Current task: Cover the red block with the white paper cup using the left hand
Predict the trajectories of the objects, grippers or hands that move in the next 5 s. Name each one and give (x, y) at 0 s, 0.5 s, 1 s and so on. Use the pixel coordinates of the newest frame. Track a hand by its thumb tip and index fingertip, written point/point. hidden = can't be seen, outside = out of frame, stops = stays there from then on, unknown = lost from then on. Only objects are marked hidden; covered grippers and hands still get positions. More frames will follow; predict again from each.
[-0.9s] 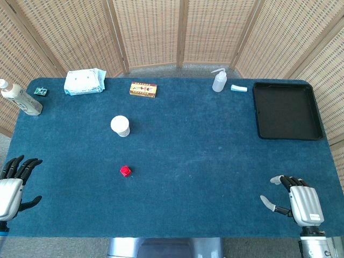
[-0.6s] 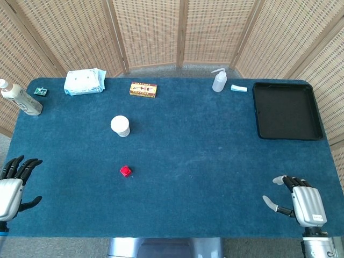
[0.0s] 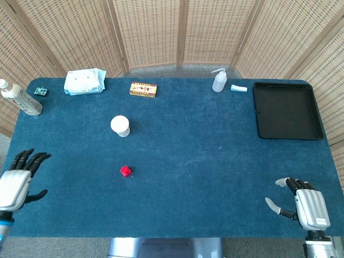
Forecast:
white paper cup: (120, 126) (120, 126) (120, 126) (120, 126) (121, 127) (125, 135) (122, 140) (119, 142) stops
left robot hand: (47, 190)/(51, 155) (76, 162)/(86, 133) (101, 143)/(114, 117) (115, 139)/(127, 115) (119, 138)/(129, 119) (123, 143)/(128, 127) (119, 146)/(123, 125) (110, 146)/(121, 123) (118, 151)/(129, 130) (120, 154)/(130, 136) (119, 152)/(129, 136)
right robot hand: (266, 198)/(275, 183) (273, 199)/(284, 185) (280, 199)/(291, 187) (283, 200)/(295, 188) (282, 200)/(293, 189) (278, 201)/(289, 189) (277, 201)/(288, 190) (279, 202)/(289, 191) (280, 203)/(291, 192) (283, 204)/(294, 192) (284, 204)/(295, 192)

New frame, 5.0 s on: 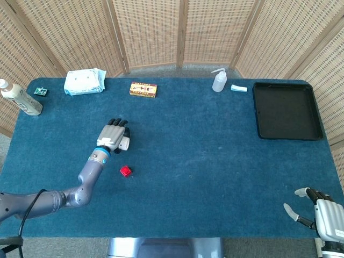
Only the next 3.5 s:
white paper cup: (118, 142) (132, 146) (136, 160) (136, 163) (135, 165) (133, 168) (129, 170) (128, 172)
left robot hand: (119, 152)/(129, 136) (136, 152)/(141, 135) (139, 164)/(144, 147) (138, 167)/(143, 150) (137, 170)/(142, 153) (133, 172)/(139, 156) (127, 172)/(135, 147) (110, 174)/(117, 141)
right robot hand: (284, 204)/(295, 192) (279, 203)/(290, 191) (281, 204)/(292, 192) (280, 204)/(291, 192) (281, 204)/(292, 192) (281, 203)/(292, 192) (280, 203)/(290, 192) (277, 200)/(287, 189)

